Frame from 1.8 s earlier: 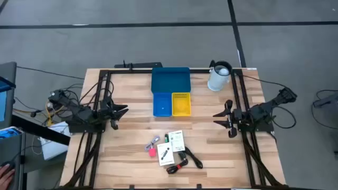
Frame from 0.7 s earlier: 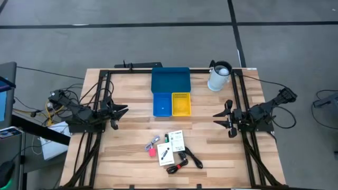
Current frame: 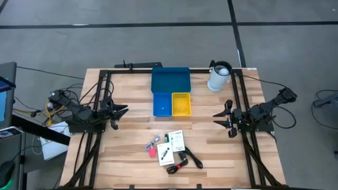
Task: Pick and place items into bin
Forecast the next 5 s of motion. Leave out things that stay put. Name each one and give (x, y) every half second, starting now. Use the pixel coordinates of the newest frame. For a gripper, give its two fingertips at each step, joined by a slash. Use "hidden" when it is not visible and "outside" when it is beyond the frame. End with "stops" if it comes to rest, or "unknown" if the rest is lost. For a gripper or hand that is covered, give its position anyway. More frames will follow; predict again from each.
robot's right gripper: (213, 121)/(213, 116) (213, 121)/(213, 116) (213, 121)/(213, 116) (213, 121)/(213, 116) (217, 131)/(215, 126) (217, 132)/(215, 127) (220, 129)/(218, 124) (215, 115)/(215, 110) (211, 113)/(211, 110) (204, 122)/(206, 121) (198, 128)/(201, 127)

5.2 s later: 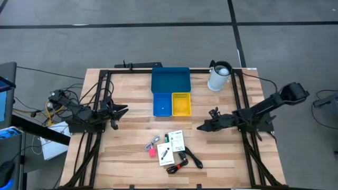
robot's right gripper: (197, 128)/(200, 128) (189, 132)/(193, 132) (183, 135)/(186, 135) (180, 134)/(184, 135) (179, 134)/(183, 134) (180, 134)/(184, 134) (179, 134)/(184, 134) (177, 136)/(181, 136) (175, 137)/(179, 137) stops

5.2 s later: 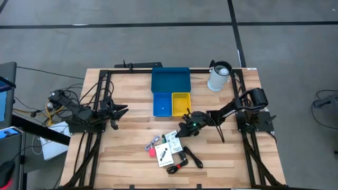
white box with barcode label: (174, 142) (175, 140) (175, 139) (176, 139) (176, 137) (179, 127) (182, 114) (184, 105) (183, 103) (181, 103) (180, 103)
robot's right gripper: (177, 136)/(178, 136) (178, 134)/(179, 134) (178, 133)/(179, 133) (178, 133)/(179, 133) (179, 132)/(180, 132) (183, 123)/(184, 123) (187, 107)/(188, 107) (188, 100)/(189, 100) (189, 98)/(190, 98) (184, 99)/(185, 99) (184, 99)/(184, 99)

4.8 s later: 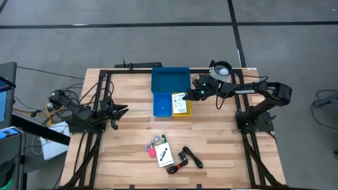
robot's right gripper: (183, 98)/(184, 99) (184, 99)/(184, 99) (183, 99)/(185, 99) (183, 99)/(185, 99) (183, 102)/(185, 102) (181, 117)/(183, 116) (181, 129)/(183, 128) (181, 134)/(184, 132) (181, 136)/(185, 134) (177, 144)/(181, 141) (176, 145)/(180, 142)

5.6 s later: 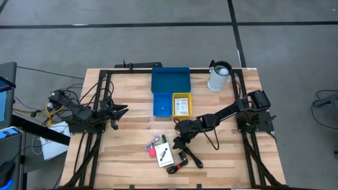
robot's right gripper: (173, 148)/(176, 145) (172, 149)/(176, 146) (170, 150)/(174, 147) (170, 150)/(173, 147) (170, 150)/(173, 147) (170, 150)/(173, 148) (168, 153)/(172, 151) stops

